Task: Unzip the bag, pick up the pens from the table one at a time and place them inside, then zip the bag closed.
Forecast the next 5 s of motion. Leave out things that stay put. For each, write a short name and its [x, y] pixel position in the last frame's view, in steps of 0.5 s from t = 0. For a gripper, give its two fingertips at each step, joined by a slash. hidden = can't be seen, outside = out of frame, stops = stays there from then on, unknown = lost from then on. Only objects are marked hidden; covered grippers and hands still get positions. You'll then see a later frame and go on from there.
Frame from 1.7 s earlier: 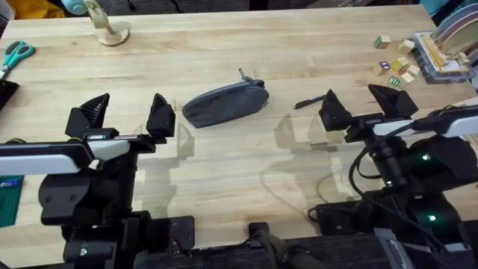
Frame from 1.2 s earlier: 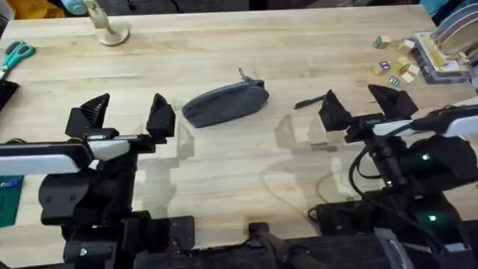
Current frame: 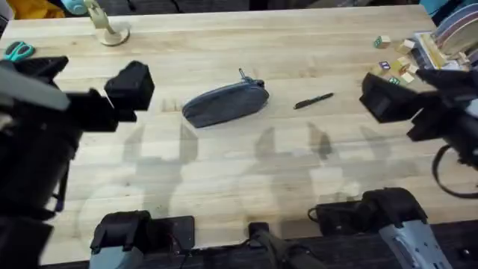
robot's left gripper: [66, 54]/[130, 56] [80, 45]/[141, 54] [136, 62]/[171, 99] [173, 72]/[191, 110] [187, 88]/[200, 120] [194, 85]/[205, 114] [198, 89]/[208, 116] [203, 102]/[204, 102] stops
robot's right gripper: [372, 72]/[421, 69] [373, 58]/[424, 56] [372, 60]/[422, 58] [372, 60]/[422, 58] [372, 60]/[422, 58] [372, 60]/[422, 58] [372, 60]/[422, 58] [372, 60]/[422, 58] [357, 66]/[402, 62] [320, 68]/[353, 64] [274, 55]/[304, 47]

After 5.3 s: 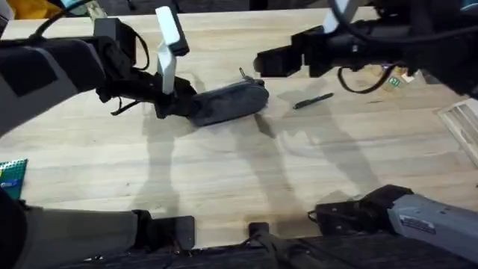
robot's right gripper: [255, 61]/[284, 51] [249, 60]/[278, 54] [238, 62]/[265, 62] [230, 80]/[255, 78] [240, 78]/[247, 77] [244, 76]/[244, 76] [221, 79]/[221, 79] [192, 80]/[192, 80] [184, 84]/[184, 84] [192, 91]/[220, 79] [237, 70]/[269, 57]

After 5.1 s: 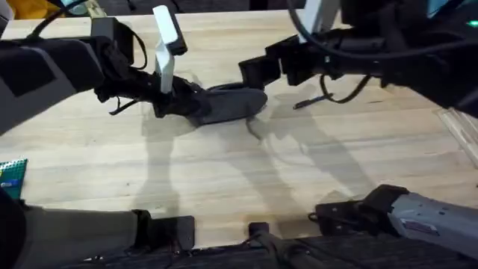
black and blue pen: [313, 101] [313, 101] [313, 101] [313, 101] [313, 101] [313, 101] [316, 102] [320, 97] [326, 59] [312, 27] [284, 33]
robot's left gripper: [202, 100]/[202, 101] [197, 86]/[207, 114] [189, 71]/[201, 102] [178, 51]/[193, 87] stops
robot's right gripper: [245, 67]/[278, 53] [268, 40]/[308, 36] [306, 23]/[342, 46] [340, 40]/[368, 72] [313, 70]/[341, 92] [309, 87]/[333, 109] [308, 94]/[327, 111] [319, 103]/[319, 103] [329, 55]/[329, 55] [309, 15]/[309, 15] [279, 24]/[279, 24]

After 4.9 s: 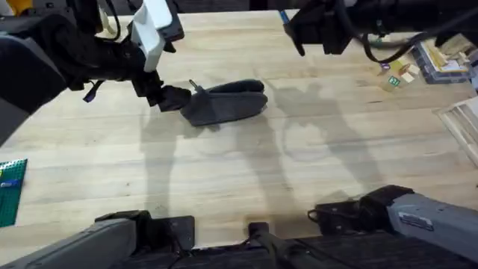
black and blue pen: [291, 31] [254, 42] [254, 69] [258, 84] [241, 94] hidden hidden hidden hidden hidden hidden
robot's left gripper: [178, 50]/[193, 87] [178, 50]/[193, 87] [178, 50]/[193, 87] [178, 50]/[193, 87] [178, 50]/[193, 87] [178, 50]/[193, 87] [178, 50]/[193, 87] [178, 50]/[193, 87] [178, 50]/[193, 87] [168, 61]/[184, 96] [142, 76]/[156, 112]
robot's right gripper: [286, 21]/[286, 21] [257, 45]/[257, 45] [259, 82]/[258, 82] [269, 88]/[269, 87] [251, 92]/[251, 92] [222, 98]/[222, 98] [223, 110]/[216, 89] [223, 117]/[216, 82] [217, 102]/[216, 61] [210, 91]/[220, 50] [208, 93]/[228, 64]

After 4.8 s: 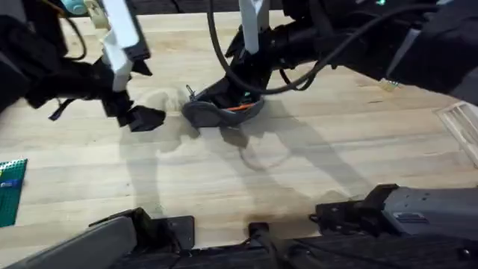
robot's left gripper: [153, 73]/[168, 108] [134, 77]/[149, 114] [148, 84]/[160, 118] [155, 92]/[165, 123] [155, 93]/[165, 123] [155, 93]/[165, 123] [155, 93]/[165, 124] [155, 93]/[165, 124] [158, 89]/[168, 120] [185, 89]/[190, 121] [194, 92]/[198, 121]
robot's right gripper: [205, 88]/[224, 55] [209, 95]/[230, 67] [199, 81]/[224, 56] [164, 77]/[194, 60] [172, 93]/[200, 80] [180, 98]/[198, 90] [186, 86]/[187, 86] [188, 81]/[188, 81] stops

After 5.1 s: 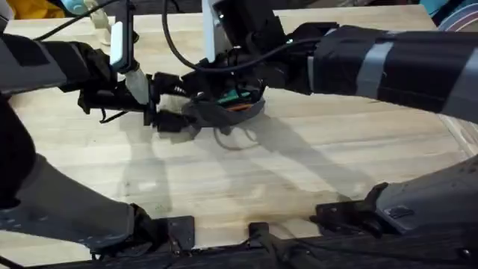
robot's left gripper: [195, 96]/[198, 115] [197, 104]/[197, 104] [197, 104]/[197, 104] [197, 104]/[197, 104] [197, 104]/[197, 104] [195, 89]/[199, 119] [182, 90]/[189, 119] [152, 89]/[164, 119] stops
robot's right gripper: [188, 81]/[188, 81] [208, 77]/[208, 77] [269, 49]/[269, 49] [267, 44]/[267, 44] [221, 59]/[250, 50] [215, 64]/[245, 54] [214, 62]/[244, 53] [201, 61]/[232, 54] [187, 58]/[220, 49] [175, 74]/[211, 55] [166, 76]/[202, 57]

